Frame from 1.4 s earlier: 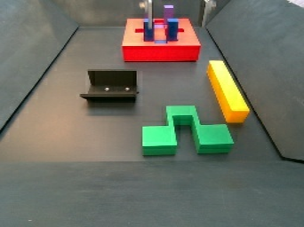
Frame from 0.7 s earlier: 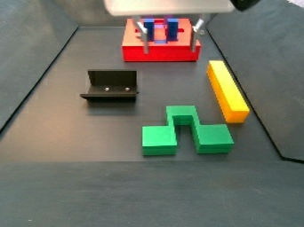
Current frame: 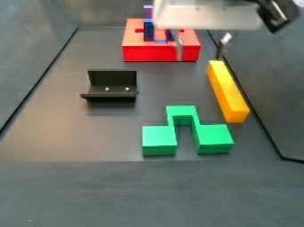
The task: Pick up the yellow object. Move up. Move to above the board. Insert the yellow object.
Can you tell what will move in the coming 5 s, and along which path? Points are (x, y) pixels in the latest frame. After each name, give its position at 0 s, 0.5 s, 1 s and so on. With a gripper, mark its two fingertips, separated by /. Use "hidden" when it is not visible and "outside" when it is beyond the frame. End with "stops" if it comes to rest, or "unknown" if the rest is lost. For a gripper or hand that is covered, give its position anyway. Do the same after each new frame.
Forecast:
yellow rectangular bar: (228, 91) (228, 91) (228, 91) (228, 91) (228, 91) (228, 91) (227, 91) (227, 92) (229, 91) (233, 85) (240, 72)
gripper: (179, 58)/(216, 59) (191, 66)/(227, 66) (203, 73)/(237, 73) (206, 79)/(240, 78) (206, 83)/(239, 82) (205, 88)/(237, 87) (214, 87)/(228, 87) (214, 88)/(228, 87) (216, 88)/(231, 87) (218, 84)/(232, 84) (225, 63)/(241, 63)

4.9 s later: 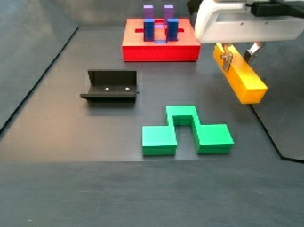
yellow rectangular bar: (240, 72) hidden hidden hidden hidden hidden hidden (147, 4) (153, 6) (160, 8) (163, 9)
gripper: (225, 67)/(240, 67) (247, 4)/(267, 4) outside outside outside outside outside outside (152, 5)/(164, 6) (153, 5)/(165, 6) (155, 7)/(167, 7)

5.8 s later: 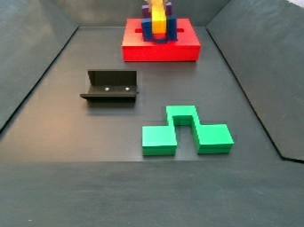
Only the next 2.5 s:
yellow rectangular bar: (158, 15) (160, 19) (161, 23) (161, 26) stops
gripper: (150, 10)/(162, 10) (152, 15)/(164, 14) (154, 22)/(165, 21) (154, 25)/(165, 24) (154, 24)/(165, 23) (152, 27)/(163, 26)

